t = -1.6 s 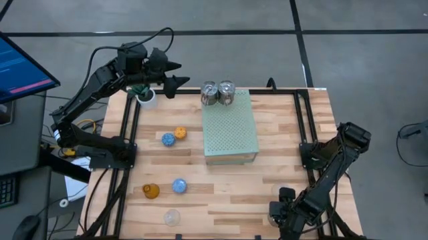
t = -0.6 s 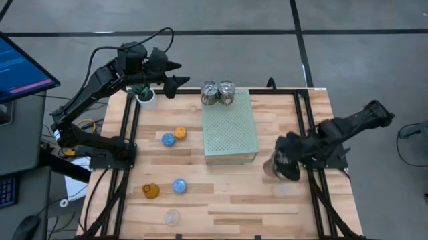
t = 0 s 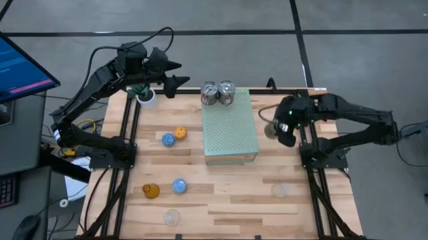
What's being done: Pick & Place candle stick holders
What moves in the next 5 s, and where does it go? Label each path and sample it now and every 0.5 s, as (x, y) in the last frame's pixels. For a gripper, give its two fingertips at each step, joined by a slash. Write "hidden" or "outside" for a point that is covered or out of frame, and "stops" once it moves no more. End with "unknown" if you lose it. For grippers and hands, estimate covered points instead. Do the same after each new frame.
silver metallic candle holder: (274, 129) (263, 117) (253, 105) (244, 95) (243, 94) (244, 94) (245, 95) (245, 95) (244, 94) stops
robot's right gripper: (275, 135)/(279, 120) (261, 100)/(267, 85) (247, 98)/(250, 83) (245, 100)/(248, 85) (242, 99)/(245, 84) (241, 97)/(244, 81) (242, 89)/(247, 72) (262, 92)/(263, 90) (252, 95)/(253, 94) (261, 98)/(261, 97) (287, 145)/(290, 135)

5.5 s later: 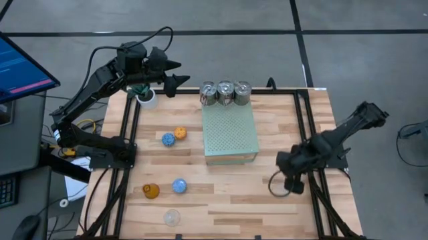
clear glass candle holder: (280, 191) (280, 191) (280, 191) (280, 191) (281, 189) (280, 173) (280, 147) (270, 131) (255, 121) (246, 115) (245, 114)
robot's right gripper: (287, 186)/(290, 169) (281, 194)/(284, 177) (282, 196)/(284, 179) (281, 194)/(283, 181) (282, 191)/(282, 184) (284, 178)/(285, 172) (283, 150)/(285, 144) (274, 126)/(275, 120) (249, 112)/(250, 105) (245, 115)/(246, 109) (246, 114)/(247, 108)

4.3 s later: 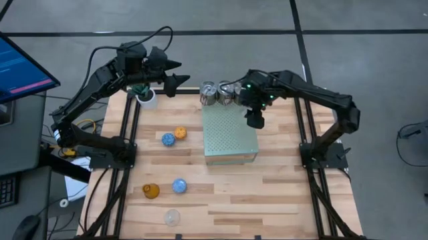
robot's left gripper: (181, 64)/(189, 76) (181, 64)/(189, 76) (181, 64)/(189, 76) (181, 64)/(189, 77) (181, 64)/(189, 77) (181, 69)/(188, 82) (171, 109)/(177, 120) (156, 146)/(163, 158) (143, 168)/(149, 181) (143, 176)/(147, 192) (146, 178)/(150, 193)
robot's right gripper: (245, 116)/(246, 110) (246, 113)/(247, 107) (245, 114)/(246, 107) (243, 113)/(244, 105) (242, 116)/(243, 107) (241, 117)/(241, 106) (245, 108)/(245, 96) (253, 116)/(252, 103) stops

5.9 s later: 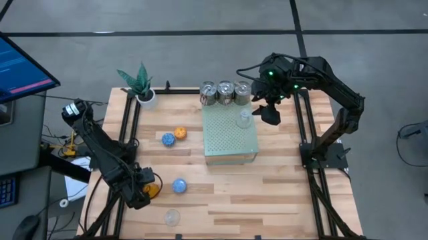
amber glass candle holder: (151, 191) (151, 190) (151, 189) (159, 175) (172, 152) (190, 132) (209, 119) (214, 119) (218, 120) (220, 123) (221, 123)
robot's left gripper: (144, 181)/(148, 196) (145, 182)/(149, 194) (146, 184)/(148, 192) (149, 181)/(152, 186) (162, 153)/(166, 156) (180, 124)/(184, 126) (204, 110)/(208, 114) (213, 109)/(217, 114) (212, 111)/(215, 117) (214, 117)/(217, 123) (215, 115)/(219, 121)

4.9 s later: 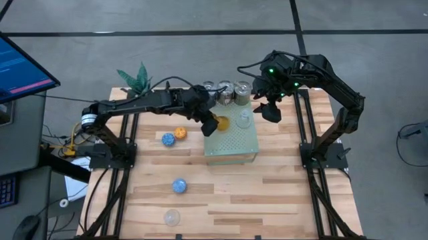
amber glass candle holder: (221, 123) (221, 123) (213, 126) (212, 125) (212, 125) (220, 125) (225, 121) stops
robot's left gripper: (214, 116)/(218, 122) (215, 115)/(219, 122) (217, 111)/(221, 120) (193, 118)/(194, 120) (207, 121)/(207, 121) (216, 122)/(216, 122) (221, 120)/(221, 120) (190, 124)/(190, 126) (168, 173)/(165, 185) (170, 204)/(165, 219) (177, 208)/(172, 223)

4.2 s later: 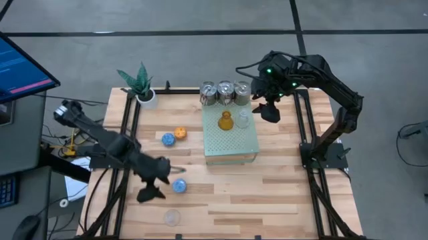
clear glass candle holder: (172, 217) (172, 217) (172, 217) (172, 217) (172, 217) (172, 217) (172, 217) (171, 214) (173, 202) (177, 176) (188, 132)
robot's left gripper: (168, 186)/(164, 200) (174, 202)/(170, 218) (177, 207)/(173, 223) (175, 204)/(172, 220) (174, 208)/(171, 224) (174, 211)/(172, 227) (175, 212)/(172, 227) (174, 214)/(172, 224) (174, 209)/(173, 218) (177, 166)/(179, 172) (184, 119)/(187, 125)

